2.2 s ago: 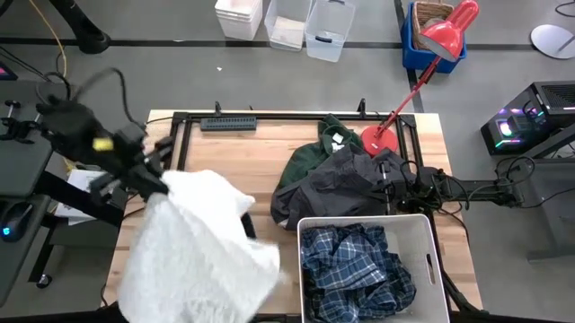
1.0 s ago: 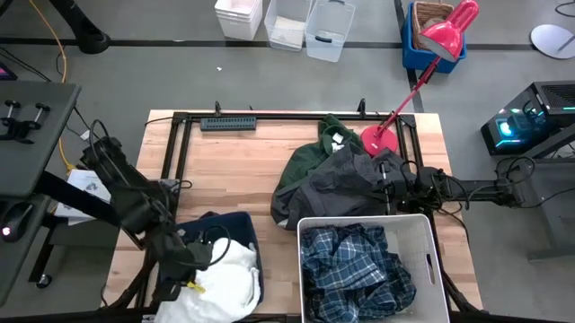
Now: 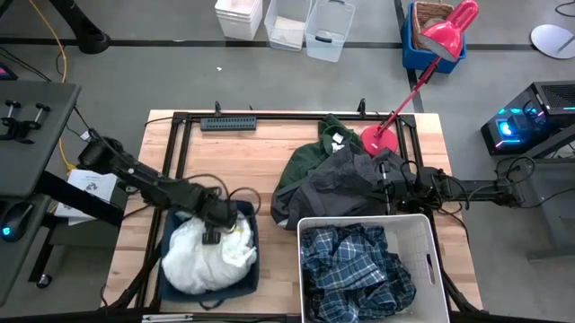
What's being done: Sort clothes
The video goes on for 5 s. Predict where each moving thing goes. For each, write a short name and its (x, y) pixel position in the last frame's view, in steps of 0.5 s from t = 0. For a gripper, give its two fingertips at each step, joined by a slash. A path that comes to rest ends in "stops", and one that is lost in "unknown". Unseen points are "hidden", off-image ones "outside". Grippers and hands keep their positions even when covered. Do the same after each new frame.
white towel: (209, 255) (219, 207) (218, 202) (208, 213) (208, 213) (208, 212) (209, 212) stops
dark blue basket: (209, 251) (219, 201) (218, 196) (208, 209) (208, 209) (208, 209) (209, 209) stops
left gripper: (228, 234)/(231, 231) (240, 184)/(242, 180) (237, 179)/(239, 176) (230, 193)/(233, 189) (234, 186)/(236, 177) (239, 174)/(241, 160) (261, 171)/(264, 154) (296, 182)/(300, 164) (305, 191)/(309, 173) (304, 191)/(308, 177) (306, 184)/(308, 181)

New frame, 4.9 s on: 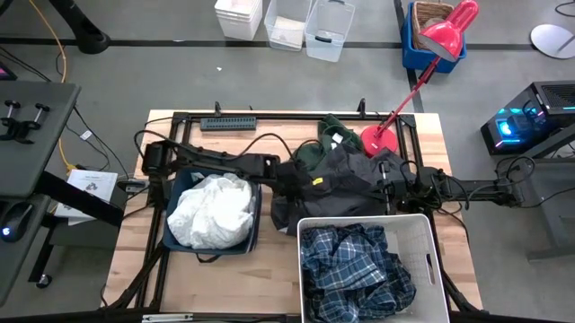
dark gray garment: (339, 187) (329, 168) (327, 178) (340, 230) (357, 265) (356, 261) (355, 262) (354, 262) (354, 262) (355, 259) (358, 266)
left gripper: (306, 190)/(308, 187) (305, 160)/(306, 156) (314, 161)/(316, 157) (341, 209)/(344, 205) (364, 261)/(367, 258) (348, 292)/(352, 287) (313, 265)/(320, 252) (285, 241)/(292, 222) (281, 231)/(280, 212) (293, 211)/(292, 204) (309, 236)/(309, 231)

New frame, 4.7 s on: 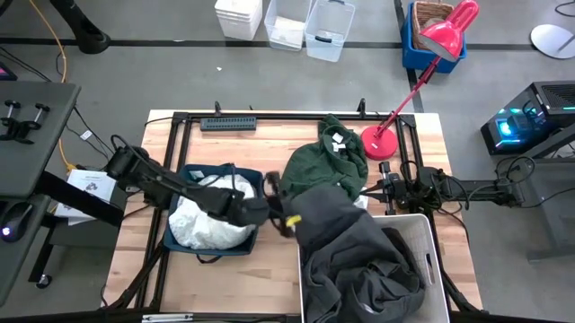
dark gray garment: (355, 257) (359, 272) (361, 278) stops
green garment: (324, 167) (324, 167) (324, 167) (324, 167) (324, 167) (324, 167) (324, 167) (324, 160) (323, 149) (318, 177) (326, 245)
left gripper: (300, 203)/(299, 198) (315, 258)/(316, 253) (318, 282)/(324, 273) (314, 285)/(326, 269) (319, 214)/(323, 194) (302, 176)/(304, 157) (305, 166)/(307, 154) (307, 151)/(308, 144) (308, 133)/(309, 129) (292, 139)/(293, 136) (324, 205)/(327, 201)

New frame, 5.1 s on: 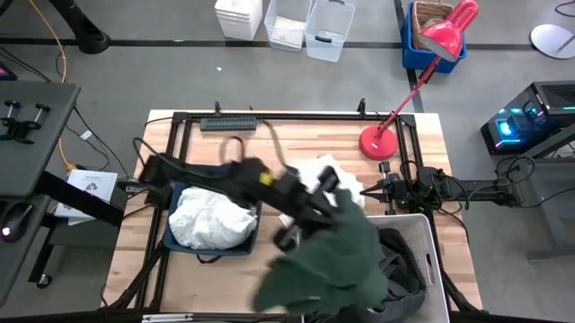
green garment: (328, 260) (356, 282) (350, 278) stops
white garment: (324, 194) (324, 194) (324, 194) (324, 194) (324, 194) (324, 194) (321, 194) (300, 177) (252, 162) (194, 171) (205, 195)
left gripper: (333, 221)/(336, 217) (353, 264)/(356, 260) (344, 266)/(349, 257) (327, 235)/(331, 222) (310, 204)/(312, 186) (307, 195)/(308, 184) (305, 188)/(307, 184) (274, 159)/(276, 155) (221, 130)/(222, 126) (171, 125)/(171, 121) (179, 156)/(180, 152)

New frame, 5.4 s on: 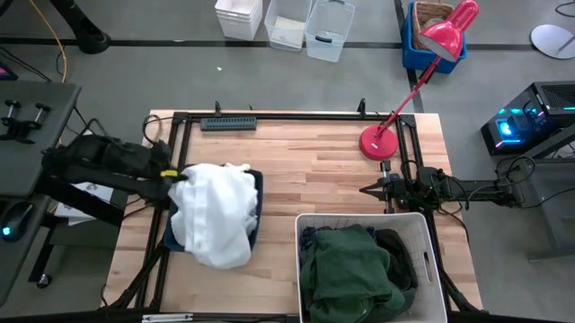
white towel: (213, 213) (220, 211) (227, 210) (234, 208) (246, 202) (259, 196) (269, 191) stops
dark blue basket: (214, 210) (220, 209) (225, 208) (231, 207) (244, 202) (257, 196) (267, 191) stops
white garment: (214, 214) (220, 214) (227, 215) (234, 215) (247, 209) (260, 202) (270, 196) (269, 195) (269, 195) stops
left gripper: (186, 180)/(187, 177) (201, 188)/(203, 184) (216, 196)/(219, 192) (231, 204)/(234, 199) (239, 200)/(243, 195) (247, 195)/(251, 190) (254, 189)/(259, 182) (256, 175)/(264, 162) (236, 211)/(242, 194) (247, 270)/(250, 259) (278, 268)/(270, 261)

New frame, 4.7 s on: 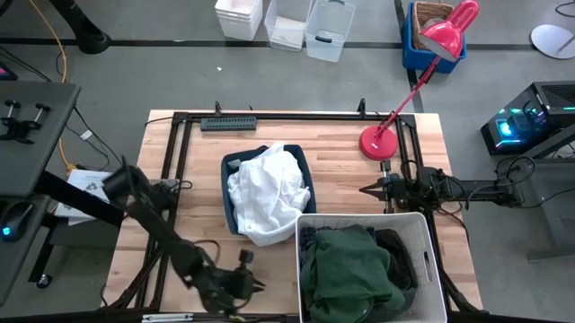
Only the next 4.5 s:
white towel: (269, 190) (269, 186) (269, 170) (268, 161) stops
dark blue basket: (268, 189) (269, 186) (268, 169) (267, 161) stops
white garment: (269, 195) (269, 188) (269, 173) (267, 161) stops
left gripper: (263, 291)/(265, 284) (288, 253)/(273, 245) (279, 226)/(265, 217) (273, 198)/(258, 189) (273, 187)/(264, 176) (275, 184)/(275, 173) (269, 170)/(269, 166) (232, 177)/(232, 173) stops

